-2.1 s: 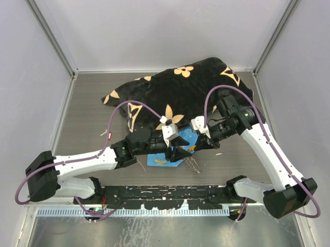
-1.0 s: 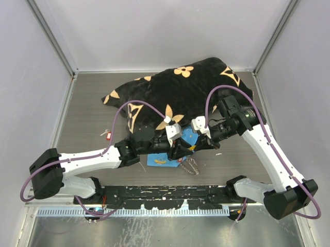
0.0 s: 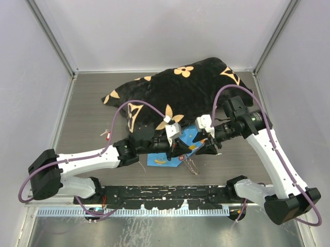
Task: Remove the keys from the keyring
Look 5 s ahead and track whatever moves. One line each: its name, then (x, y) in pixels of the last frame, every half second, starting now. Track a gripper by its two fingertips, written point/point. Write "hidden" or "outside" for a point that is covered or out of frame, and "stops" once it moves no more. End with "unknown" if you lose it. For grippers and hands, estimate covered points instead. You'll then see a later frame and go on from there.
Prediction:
large metal keyring with tagged keys: (190, 162) (187, 158) (185, 156) (186, 158) (188, 157) (188, 156) (189, 156) stops
robot's left gripper: (191, 149)/(191, 150) (186, 145)/(186, 146) (189, 140)/(189, 141) (194, 139)/(194, 139) (196, 139)/(196, 140) (196, 139)/(196, 140) (193, 139)/(194, 139) (188, 140)/(188, 141) (184, 141)/(185, 144) (169, 141)/(171, 149) (183, 149)/(185, 158)
robot's right gripper: (196, 153)/(193, 142) (198, 151)/(197, 137) (194, 151)/(192, 142) (193, 150)/(191, 142) (192, 148)/(191, 144) (192, 146)/(192, 146) (192, 146)/(192, 146) (193, 144)/(192, 144) (192, 145)/(192, 145) (192, 147)/(191, 146) (195, 146)/(195, 146)

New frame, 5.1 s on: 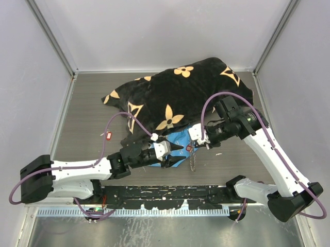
robot's left gripper: (184, 148)/(186, 156) (187, 145)/(190, 152) (190, 145)/(192, 151) (193, 146)/(194, 150) (192, 147)/(194, 150) (193, 148)/(194, 152) (193, 148)/(194, 152) (193, 149)/(193, 149) (188, 149)/(188, 149) (187, 141)/(187, 142) (188, 141)/(188, 142)
robot's right gripper: (195, 147)/(195, 146) (195, 148)/(195, 147) (194, 148)/(194, 148) (194, 148)/(194, 148) (194, 148)/(194, 148) (194, 148)/(194, 148) (195, 149)/(194, 148) (194, 149)/(194, 148) (198, 148)/(195, 137) (193, 146)/(192, 138) (193, 145)/(191, 139)

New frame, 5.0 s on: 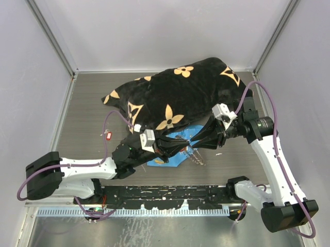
large metal keyring with tagged keys: (191, 152) (192, 154) (190, 153) (191, 154) (193, 154) (195, 159) (194, 159) (192, 157) (193, 159) stops
robot's left gripper: (189, 141)/(189, 142) (190, 142)/(190, 142) (185, 138)/(187, 145) (180, 145)/(183, 155) (187, 146)/(189, 153) (192, 145)/(194, 151) (193, 146)/(195, 151) (194, 147)/(195, 151) (194, 147)/(195, 150) (195, 148)/(196, 151) (195, 149)/(196, 150)
robot's right gripper: (192, 145)/(191, 140) (192, 143)/(191, 141) (192, 142)/(192, 142) (196, 146)/(196, 146) (197, 148)/(197, 148) stops

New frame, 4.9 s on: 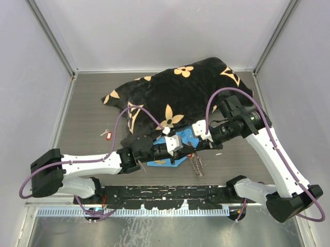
large metal keyring with tagged keys: (195, 160) (188, 154) (185, 149) (188, 149) (189, 149) (190, 150) (191, 153) (193, 155) (196, 155) (197, 158) (194, 159)
robot's left gripper: (195, 150)/(196, 150) (189, 146)/(189, 147) (185, 136)/(185, 137) (187, 136)/(187, 137) (189, 136)/(189, 137) (188, 134)/(189, 138) (174, 139)/(178, 150) (182, 146)/(185, 154) (190, 144)/(192, 150) (193, 144)/(194, 150) (195, 145)/(196, 149)
robot's right gripper: (196, 149)/(196, 149) (196, 148)/(194, 136) (192, 140)/(190, 131) (192, 139)/(190, 132) (191, 137)/(190, 135) (190, 136)/(190, 136) (193, 143)/(193, 143) (198, 146)/(198, 146) stops

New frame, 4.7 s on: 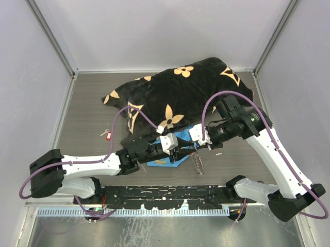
large metal keyring with tagged keys: (197, 159) (193, 158) (193, 157) (192, 158) (186, 153) (184, 149) (187, 148) (186, 149) (187, 152) (189, 159) (191, 163)
robot's left gripper: (194, 144)/(196, 150) (195, 146)/(196, 149) (195, 148)/(196, 148) (191, 148)/(192, 148) (185, 138)/(185, 139) (187, 136)/(187, 137) (188, 136)/(188, 136) (188, 136)/(188, 137) (175, 136)/(178, 147) (174, 151)/(176, 158) (182, 160)/(183, 165)
robot's right gripper: (197, 148)/(197, 148) (197, 148)/(197, 148) (197, 148)/(197, 148) (198, 149)/(195, 138) (192, 140)/(190, 129) (191, 138)/(189, 132) (190, 137)/(189, 134) (190, 136)/(189, 136) (190, 140)/(190, 140) (192, 151)/(192, 151) (193, 156)/(193, 156)

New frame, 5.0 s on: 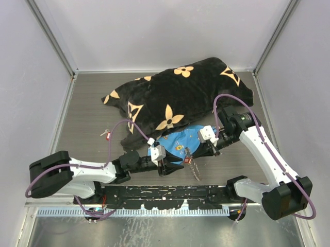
large metal keyring with tagged keys: (191, 164) (190, 164) (189, 166) (189, 165) (192, 147) (193, 152) (191, 153) (188, 154) (189, 155) stops
robot's left gripper: (183, 160)/(184, 166) (185, 164)/(187, 171) (187, 163)/(189, 171) (180, 163)/(183, 170) (173, 159)/(176, 167) (172, 160)/(175, 168) (179, 160)/(182, 168) (183, 153)/(187, 163) (183, 150)/(187, 159) (185, 154)/(188, 160) (186, 152)/(189, 158)
robot's right gripper: (193, 156)/(193, 156) (193, 157)/(193, 157) (193, 158)/(193, 158) (191, 155)/(191, 155) (195, 143)/(195, 143) (196, 147)/(196, 147) (196, 149)/(196, 149) (193, 147)/(193, 147) (191, 148)/(191, 148) stops

